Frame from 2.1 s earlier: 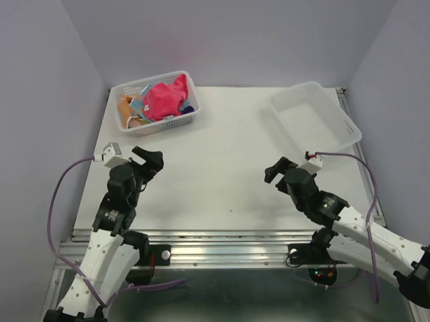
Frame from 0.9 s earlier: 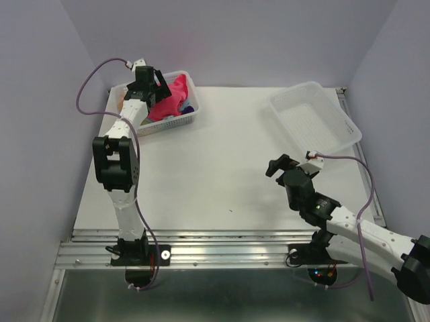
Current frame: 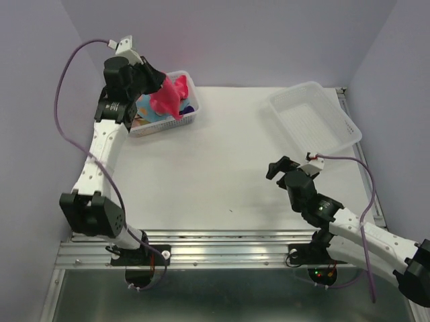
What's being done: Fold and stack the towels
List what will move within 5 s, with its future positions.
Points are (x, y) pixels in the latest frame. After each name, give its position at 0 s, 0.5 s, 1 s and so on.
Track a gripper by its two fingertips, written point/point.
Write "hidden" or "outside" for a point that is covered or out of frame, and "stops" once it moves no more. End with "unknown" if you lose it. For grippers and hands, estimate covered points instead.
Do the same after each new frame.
pink towel: (168, 97) (216, 131) (259, 156) (243, 165) (227, 174) (217, 178) (212, 180) stops
robot's left gripper: (165, 76)/(165, 76) (223, 73)/(223, 73) (271, 99)/(271, 99) (245, 120)/(245, 120) (151, 161)/(169, 148) (172, 177)/(189, 167) (189, 167)/(205, 159) (191, 159)/(208, 153) (204, 179)/(222, 175) (214, 226)/(234, 225) (215, 225)/(237, 225)
robot's right gripper: (271, 163)/(291, 171) (276, 160)/(293, 169) (279, 162)/(295, 171) (285, 163)/(300, 174) (265, 174)/(286, 180) (254, 176)/(275, 181) (229, 193)/(249, 193) (205, 217)/(223, 209) (236, 208)/(256, 205) (253, 202)/(271, 203) (246, 202)/(260, 203)

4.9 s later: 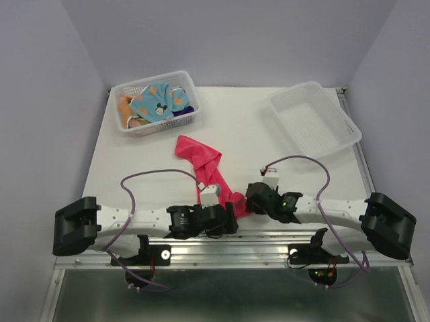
pink towel: (211, 179) (211, 179) (213, 178) (218, 175) (217, 172) (216, 170) (216, 169) (217, 168) (227, 154) (240, 142) (232, 163)
robot's left gripper: (216, 226)/(237, 226) (215, 220)/(236, 219) (210, 219)/(231, 219) (215, 211)/(237, 213) (250, 201)/(270, 213) (255, 200)/(271, 211) (258, 201)/(266, 205) (256, 200)/(256, 200) (233, 156)/(233, 156) (204, 118)/(204, 118) (185, 106)/(185, 106)
robot's right gripper: (247, 203)/(261, 203) (246, 202)/(254, 202) (248, 189)/(248, 189) (260, 160)/(260, 160) (262, 159)/(262, 159) (259, 163)/(259, 163) (259, 163)/(259, 163) (261, 163)/(261, 163) (271, 140)/(271, 140) (292, 88)/(292, 88) (307, 82)/(307, 82)

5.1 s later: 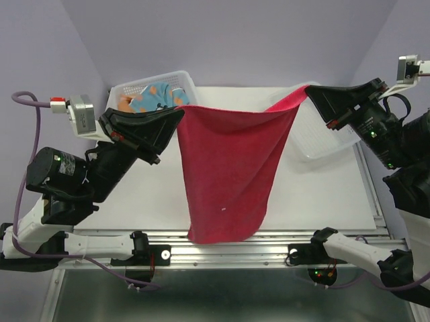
pink towel: (230, 166) (235, 159) (239, 171) (237, 166) (233, 158) (233, 154) (234, 164) (234, 174) (234, 185) stops
robot's left gripper: (188, 109)/(188, 109) (189, 117)/(189, 117) (189, 121)/(189, 121) (195, 110)/(195, 110) (195, 79)/(195, 79) (194, 83)/(194, 83) (203, 87)/(203, 87) (199, 125)/(199, 125) (199, 158)/(199, 158) (196, 170)/(196, 170) (195, 184)/(195, 184)
robot's right gripper: (307, 84)/(307, 84) (313, 94)/(313, 94) (322, 101)/(322, 101) (304, 78)/(304, 78) (278, 73)/(278, 73) (267, 79)/(267, 79) (265, 85)/(265, 85) (270, 123)/(270, 123) (273, 160)/(273, 160) (272, 179)/(272, 179) (271, 186)/(271, 186)

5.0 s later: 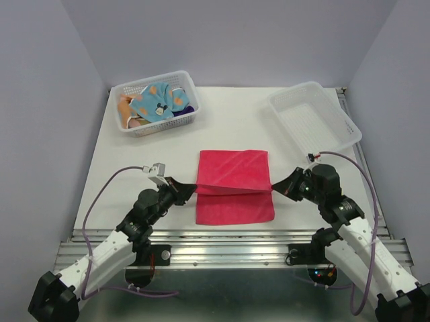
pink towel: (234, 188) (234, 188) (234, 188) (234, 188) (234, 188) (234, 188) (234, 188) (234, 188) (234, 188) (235, 192) (235, 199)
robot's left gripper: (195, 184)/(195, 184) (198, 192)/(198, 192) (200, 199)/(201, 198) (193, 206)/(204, 201) (186, 178)/(205, 169) (185, 159)/(203, 153) (200, 153)/(202, 153) (202, 152)/(202, 152) (199, 150)/(199, 150) (200, 173)/(200, 173) (198, 194)/(198, 194)
robot's right gripper: (271, 186)/(271, 186) (271, 198)/(271, 198) (271, 205)/(272, 205) (266, 204)/(281, 213) (263, 173)/(282, 181) (265, 156)/(281, 161) (265, 156)/(277, 158) (262, 151)/(271, 152) (264, 152)/(264, 152) (268, 168)/(268, 168) (269, 192)/(269, 192)

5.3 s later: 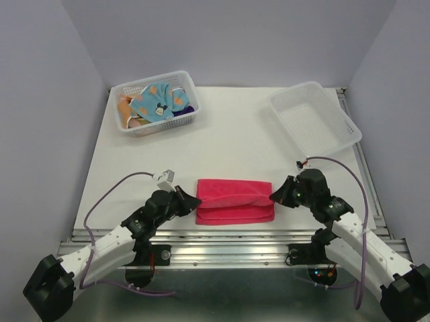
pink towel: (235, 203) (235, 204) (235, 205) (235, 205) (236, 203) (239, 196) (253, 185) (275, 173) (301, 175) (330, 179) (338, 149)
robot's left gripper: (200, 200)/(200, 200) (199, 209)/(199, 209) (196, 218)/(202, 215) (188, 211)/(203, 205) (183, 208)/(200, 202) (179, 204)/(196, 198) (177, 199)/(194, 192) (175, 191)/(193, 184) (170, 177)/(190, 168) (161, 170)/(181, 161) (162, 166)/(182, 157)
robot's right gripper: (269, 197)/(269, 197) (270, 208)/(270, 208) (267, 210)/(275, 214) (265, 208)/(280, 214) (263, 205)/(275, 207) (272, 189)/(274, 189) (266, 167)/(268, 166) (292, 148)/(293, 146) (305, 150)/(305, 148) (344, 149)/(345, 147) (340, 123)/(340, 121)

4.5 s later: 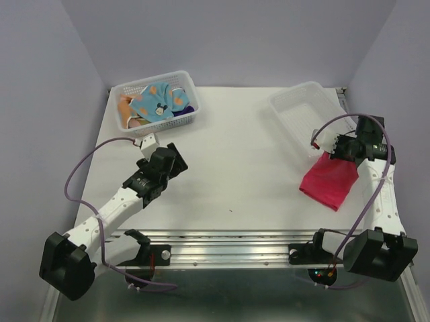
pink towel: (330, 179) (338, 149) (332, 138) (322, 135) (317, 130) (313, 126) (310, 121) (309, 116) (305, 116) (300, 115) (297, 115)
translucent white plastic basket: (314, 120) (314, 120) (312, 119) (309, 116) (307, 113) (304, 110) stops
robot's right gripper: (345, 149)/(345, 147) (340, 122)/(340, 121) (332, 108)/(333, 106) (316, 105)/(316, 103) (304, 106)/(304, 105) (298, 104)/(299, 103) (304, 93)/(305, 92) (310, 83)/(311, 82) (299, 95)/(300, 94) (295, 94)/(296, 93) (291, 97)/(304, 81)

